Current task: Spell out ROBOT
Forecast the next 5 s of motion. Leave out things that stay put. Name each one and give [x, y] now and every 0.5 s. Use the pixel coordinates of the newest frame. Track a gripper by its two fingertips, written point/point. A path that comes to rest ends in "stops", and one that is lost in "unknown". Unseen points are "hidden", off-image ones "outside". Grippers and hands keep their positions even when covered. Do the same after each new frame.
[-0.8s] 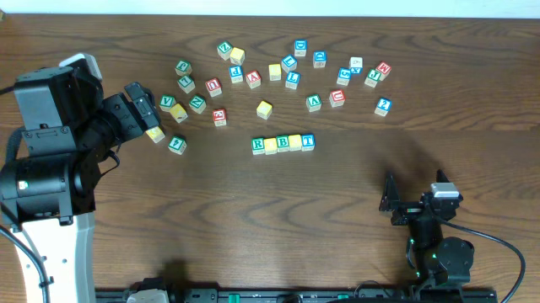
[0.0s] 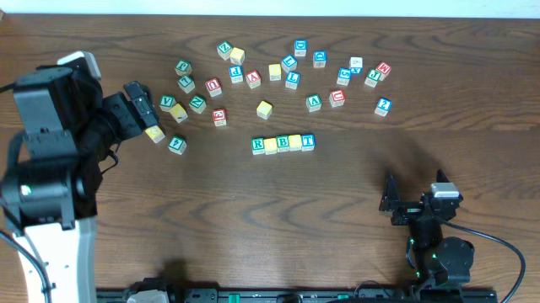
robot's left gripper: [98, 107]/[147, 91] [110, 139]/[160, 133] [119, 168]/[165, 162] [121, 176]/[167, 169] stops

